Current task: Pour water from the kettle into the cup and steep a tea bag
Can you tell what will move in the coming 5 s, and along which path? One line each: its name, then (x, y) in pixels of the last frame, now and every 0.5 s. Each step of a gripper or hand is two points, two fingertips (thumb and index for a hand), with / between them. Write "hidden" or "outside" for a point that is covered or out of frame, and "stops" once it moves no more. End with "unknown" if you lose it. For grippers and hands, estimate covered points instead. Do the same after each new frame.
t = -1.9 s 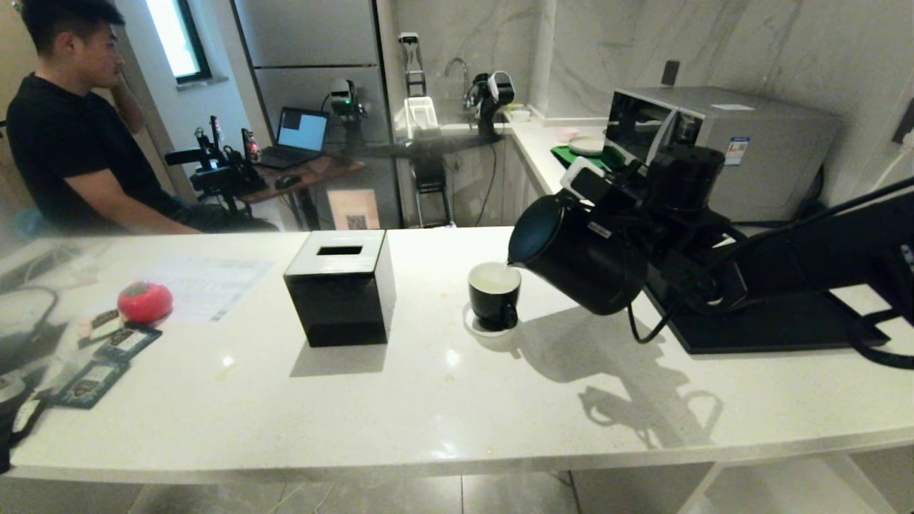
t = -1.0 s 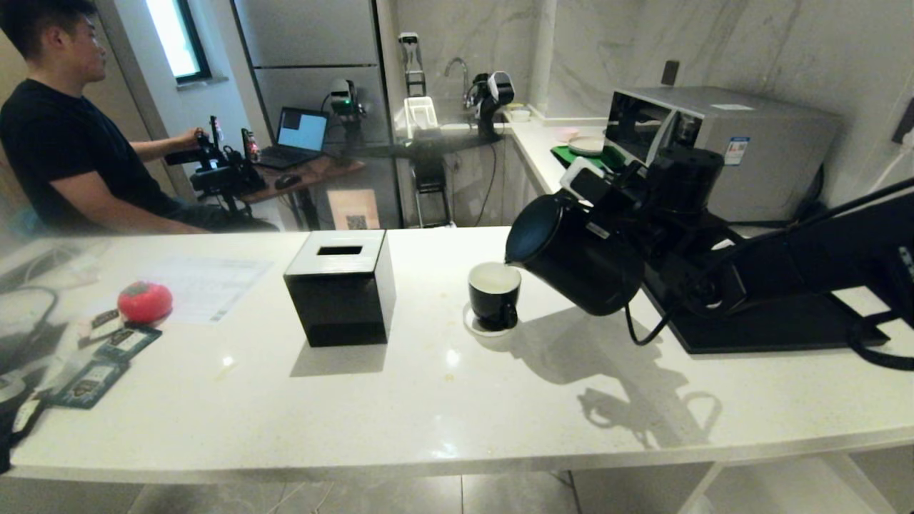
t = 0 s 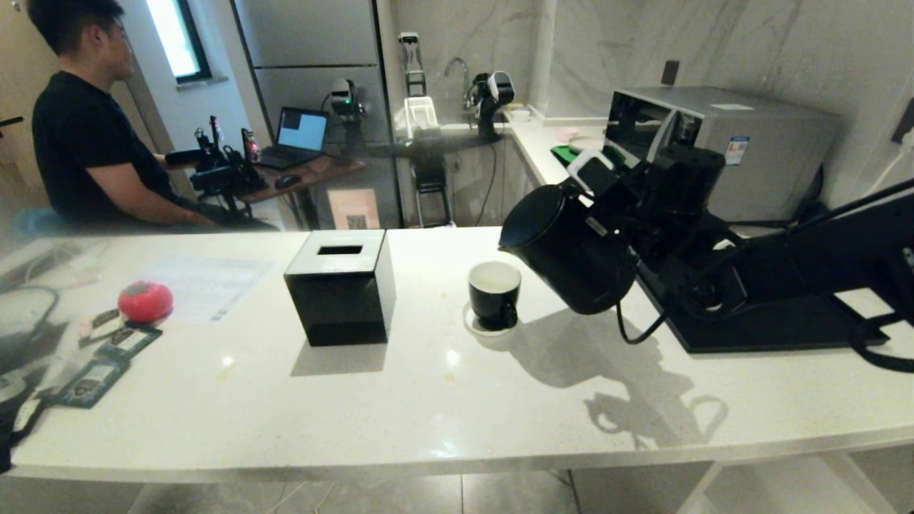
black electric kettle: (574, 247) (576, 243) (597, 237) (627, 229) (663, 221) (708, 211) (760, 216) (813, 222) (849, 231) (860, 232) (861, 235)
hand on the left: (186, 160)/(196, 157) (213, 151)/(226, 146) (240, 150)/(253, 144) (253, 156)/(266, 150) stops
hand on the right: (216, 223)/(226, 230) (198, 192)/(206, 202) (237, 169)/(246, 174) (294, 161)/(308, 159) stops
robot's right gripper: (592, 171)/(604, 160) (599, 165)/(612, 155) (626, 163)/(641, 153) (669, 154)/(687, 145) (714, 153)/(733, 147) (769, 147)/(790, 144) (835, 159)/(859, 158) (894, 183)/outside outside outside outside

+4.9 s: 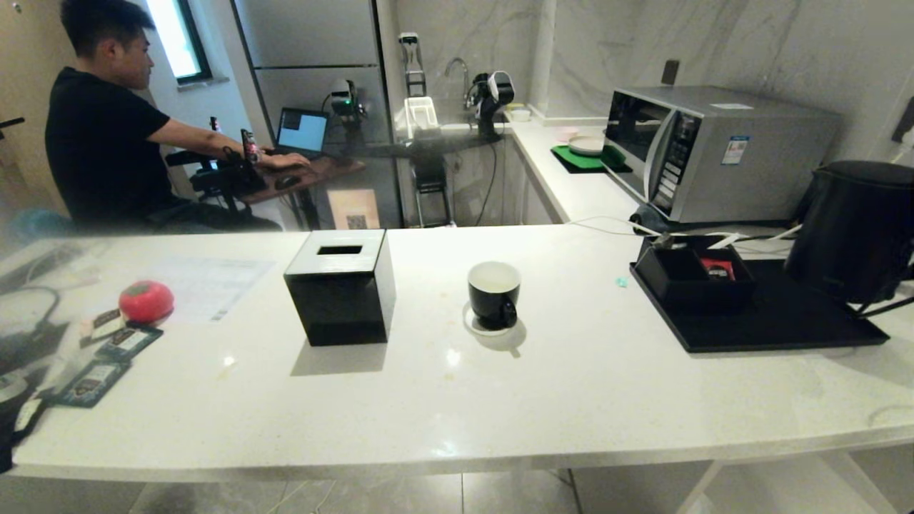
black electric kettle: (861, 234) (859, 244) (849, 252) (839, 260) (826, 262) (822, 261) stops
hand on the left: (253, 156)/(266, 150) (253, 156)/(266, 150) (253, 156)/(266, 150) (253, 156)/(266, 150) (245, 152)/(258, 146) (220, 131)/(231, 125) (213, 127)/(226, 123) stops
hand on the right: (296, 163)/(311, 161) (296, 163)/(311, 161) (295, 163)/(310, 161) (294, 163)/(309, 160) (273, 159)/(286, 156) (194, 156)/(204, 158) (186, 132)/(200, 132) (221, 135)/(236, 138) (246, 137)/(261, 142) stops
robot's right gripper: outside outside outside (894, 245)/(913, 250) (877, 243)/(895, 248) (873, 244)/(892, 248) (874, 245)/(892, 248) (864, 239)/(909, 249) (851, 246)/outside (849, 259)/outside (853, 272)/outside

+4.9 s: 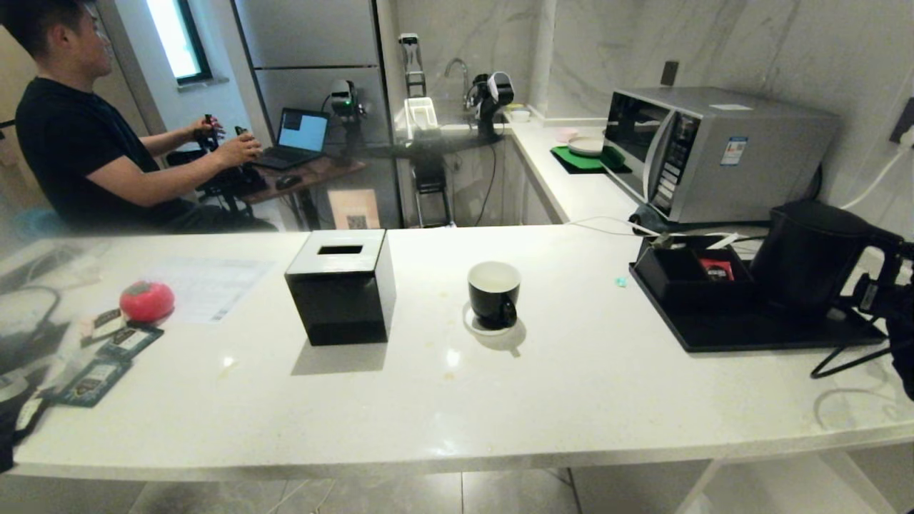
hand on the left: (207, 127)/(221, 126) (209, 130)/(223, 128) (211, 132)/(224, 130) (203, 140)/(215, 136) (194, 149)/(205, 143) (189, 153)/(200, 146) (188, 143)/(198, 137) (208, 131)/(221, 128) (200, 124)/(214, 124) (201, 126)/(216, 124) (208, 127)/(221, 125)
hand on the right: (246, 136)/(260, 141) (248, 138)/(263, 143) (251, 140)/(265, 145) (240, 150)/(254, 155) (227, 161)/(240, 167) (218, 166)/(231, 171) (217, 161)/(230, 167) (243, 142)/(258, 149) (236, 134)/(250, 140) (230, 133)/(245, 139) (243, 137)/(257, 143)
robot's right gripper: (852, 270)/outside (857, 289)/outside (884, 316)/outside outside outside outside outside outside stops

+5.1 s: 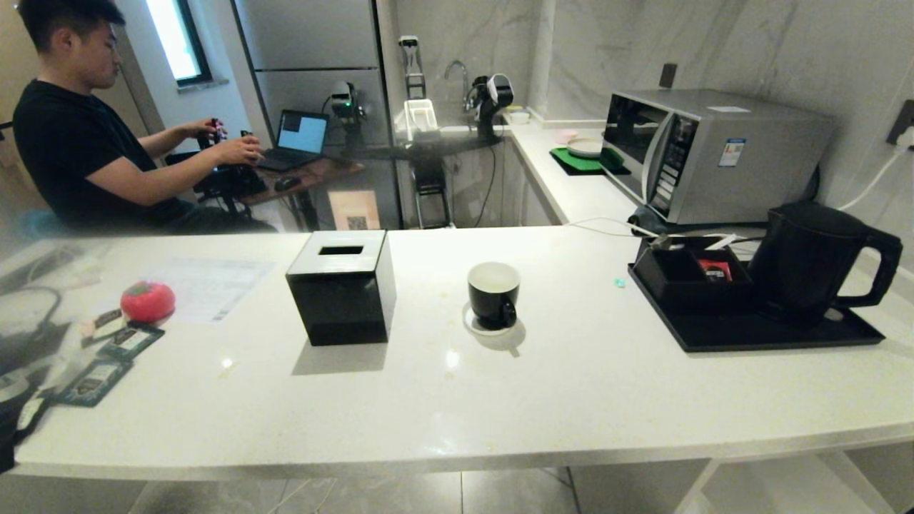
hand on the left: (210, 127)/(223, 126) (207, 129)/(221, 127) (196, 124)/(209, 122) (208, 129)/(221, 126) (211, 130)/(224, 128) (205, 124)/(218, 123) (188, 113)/(201, 112) (194, 115)/(207, 113) (209, 126)/(222, 125) (213, 130)/(227, 126) (215, 135)/(230, 130)
hand on the right: (247, 138)/(261, 144) (243, 140)/(258, 145) (224, 135)/(238, 139) (239, 138)/(254, 142) (250, 140)/(264, 145) (242, 134)/(256, 140) (217, 120)/(230, 124) (221, 121)/(235, 125) (251, 140)/(266, 146) stops
robot's right gripper: outside outside outside outside (893, 383)/(896, 382) (834, 297)/(836, 297) (768, 253)/(770, 253) (733, 213)/(735, 213) (708, 216)/(709, 216) (692, 207)/(694, 207) (686, 215)/(687, 215)

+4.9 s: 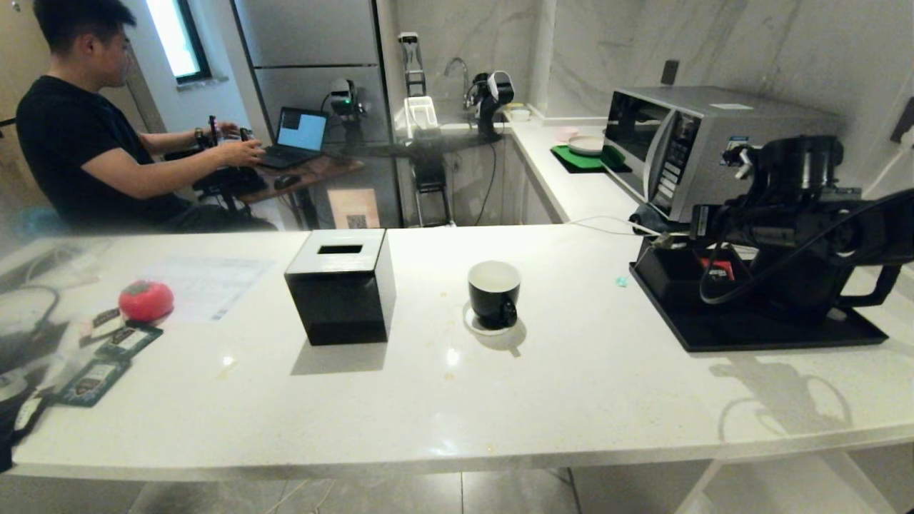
hand on the left: (220, 133)/(236, 127) (203, 141)/(216, 139) (200, 141)/(213, 140) (200, 143)/(212, 141) (197, 126)/(206, 117) (199, 126)/(209, 117) (204, 132)/(216, 127) (211, 134)/(225, 132) (211, 134)/(224, 133) (203, 127)/(217, 127) (193, 119)/(208, 119)
hand on the right: (251, 141)/(266, 147) (249, 133)/(266, 142) (243, 127)/(260, 126) (201, 84)/(214, 80) (237, 123)/(252, 128) (240, 132)/(255, 138) (227, 128)/(242, 132) (183, 116)/(200, 118) (164, 113)/(182, 115) (189, 121)/(206, 123) (220, 130)/(235, 134)
robot's right gripper: (687, 215)/(688, 215) (680, 214)/(688, 214) (663, 210)/(701, 211) (654, 207)/(703, 208) (649, 208)/(702, 209) (646, 208)/(700, 207) (644, 217)/(698, 215) (646, 225)/(699, 223) (644, 228)/(696, 226) stops

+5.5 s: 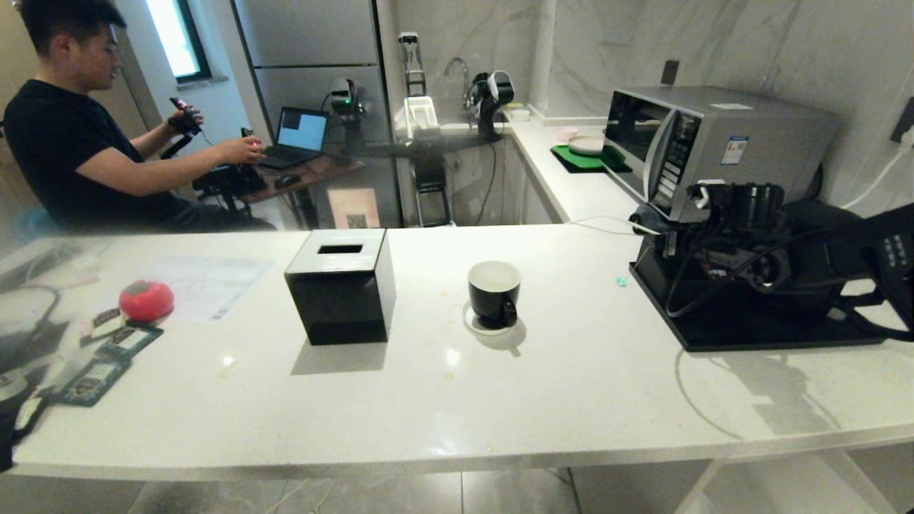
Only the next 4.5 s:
tea bag with teal tag: (665, 246) (665, 246) (665, 246) (665, 246) (665, 246) (667, 243) (670, 237) (675, 233) (680, 229) (684, 226)
hand on the left: (184, 111)/(200, 113) (207, 127)/(222, 127) (210, 130)/(224, 128) (210, 130)/(224, 128) (210, 130)/(224, 128) (210, 134)/(224, 132) stops
robot's right gripper: (641, 230)/(692, 228) (640, 233)/(691, 231) (649, 229)/(682, 228) (664, 230)/(665, 230) (664, 228)/(665, 228) (667, 215)/(668, 215) (671, 205)/(672, 205) (675, 197)/(676, 197) (680, 195)/(681, 195) (681, 184)/(683, 184)

